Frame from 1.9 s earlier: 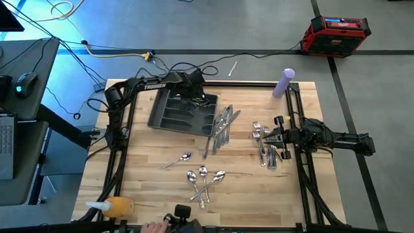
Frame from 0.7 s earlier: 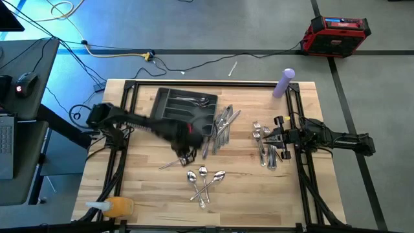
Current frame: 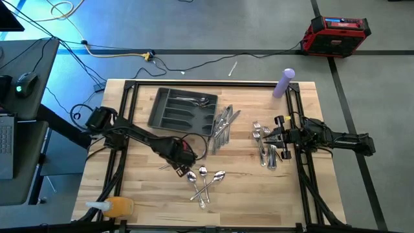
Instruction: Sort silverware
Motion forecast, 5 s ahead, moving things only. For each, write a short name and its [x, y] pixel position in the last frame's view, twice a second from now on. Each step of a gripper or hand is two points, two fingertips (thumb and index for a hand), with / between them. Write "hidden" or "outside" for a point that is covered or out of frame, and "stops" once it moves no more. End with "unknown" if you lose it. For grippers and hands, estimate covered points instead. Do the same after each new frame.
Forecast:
silver spoon: [177, 161] [178, 163] hidden [192, 100] [192, 100] [192, 100] hidden [192, 100] stops
robot's left gripper: [175, 159]/[178, 162] [177, 159]/[177, 160] [187, 128]/[187, 128] [190, 91]/[190, 92] [195, 96]/[195, 96] [193, 98]/[193, 100] [185, 110]/[187, 114] [198, 160]/[203, 164] [189, 171]/[197, 177] [189, 173]/[197, 178] [186, 173]/[190, 176]

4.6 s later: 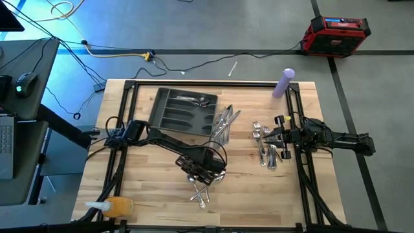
silver spoon: [195, 188] [188, 189] [180, 191] [179, 191] [175, 188] [176, 183] [180, 176] [183, 172] [183, 172] hidden [188, 98]
robot's left gripper: [189, 173]/[196, 178] [186, 172]/[189, 174] [191, 173]/[192, 174] [187, 176]/[192, 184] [183, 177]/[185, 181] [191, 171]/[191, 171] [196, 161]/[196, 166] [184, 165]/[185, 171] [183, 168]/[185, 174] [178, 155]/[178, 156] [186, 107]/[186, 107]

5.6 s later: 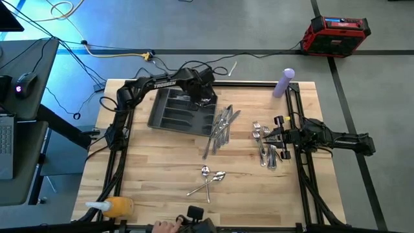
silver spoon: [208, 183] [208, 183] [208, 183] [208, 183] [208, 183] [207, 184] [202, 182] [202, 182] [203, 184] [204, 185] [198, 180]
hand on the left: [180, 220]/[171, 223] [177, 222]/[171, 227] [173, 225]/[170, 230] outside outside outside outside outside outside outside outside
robot's left gripper: [198, 97]/[198, 98] [196, 96]/[196, 97] [188, 111]/[190, 114] [210, 163]/[212, 166] [219, 171]/[218, 179] [220, 173]/[217, 182] [214, 173]/[214, 173] [202, 172]/[202, 172] [205, 181]/[204, 187] [204, 184]/[204, 184] [200, 177]/[200, 177]

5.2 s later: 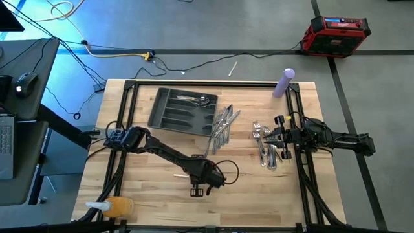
silver spoon: [196, 178] [195, 181] [195, 181] hidden [191, 96] [192, 97] hidden hidden [193, 99] stops
silver spoon: hidden hidden hidden [190, 174] [190, 174] [190, 174] [190, 174] [190, 174] [190, 174] [185, 172] [175, 169]
robot's left gripper: [197, 177]/[197, 177] [195, 177]/[195, 181] [194, 180]/[194, 180] [185, 146]/[185, 146] [191, 99]/[191, 99] [191, 96]/[191, 97] [187, 99]/[187, 102] [199, 149]/[201, 152] [199, 160]/[201, 168] [189, 159]/[192, 167] [183, 161]/[183, 162]

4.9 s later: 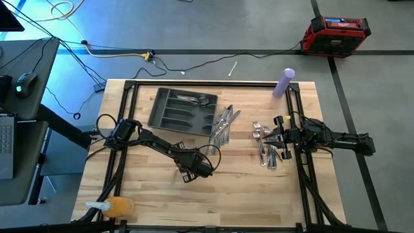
silver spoon: [177, 168] [170, 170] [169, 170] [168, 170] hidden [191, 173] [191, 176] hidden hidden hidden [192, 99]
robot's left gripper: [182, 159]/[183, 162] [196, 165]/[196, 165] [182, 158]/[184, 164] [175, 160]/[177, 166] [186, 167]/[186, 167] [206, 165]/[206, 168] [193, 173]/[194, 179] [192, 166]/[192, 166] [194, 115]/[194, 115] [192, 94]/[192, 94] [193, 93]/[193, 96]

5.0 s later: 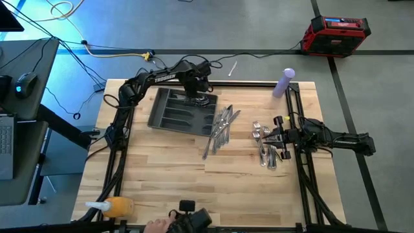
silver spoon: [192, 100] [192, 100] [192, 100] [192, 100] [192, 100] [192, 100] [191, 98] [191, 98] [191, 97] [190, 93] [189, 90]
silver spoon: [193, 99] [193, 99] [193, 99] [193, 99] [193, 99] [193, 99] [193, 98] [192, 97] [192, 96] [191, 93] [190, 89]
silver spoon: [193, 99] [193, 99] [193, 99] [193, 99] [193, 99] [193, 99] [192, 98] [192, 97] [191, 96] [190, 93] [189, 89]
silver spoon: [192, 99] [192, 99] [192, 99] [192, 99] [192, 99] [192, 99] [191, 97] [191, 97] [191, 96] [189, 92] [188, 89]
gray cutlery tray: [183, 112] [183, 112] [183, 112] [183, 112] [183, 112] [183, 112] [182, 110] [181, 110] [181, 109] [181, 105] [181, 101]
robot's left gripper: [193, 93]/[193, 96] [204, 118]/[204, 120] [217, 133]/[218, 135] [216, 132]/[216, 134] [220, 128]/[220, 130] [218, 128]/[218, 130] [217, 127]/[217, 129] [222, 125]/[222, 127] [207, 135]/[207, 135] [201, 127]/[201, 127] [202, 122]/[202, 122]
robot's right gripper: [264, 143]/[263, 139] [268, 139]/[267, 136] [272, 121]/[271, 119] [261, 114]/[261, 113] [250, 112]/[253, 111] [238, 113]/[242, 113] [234, 113]/[239, 113] [233, 113]/[237, 112] [236, 105]/[239, 103] [235, 107]/[238, 104] [234, 109]/[237, 106]

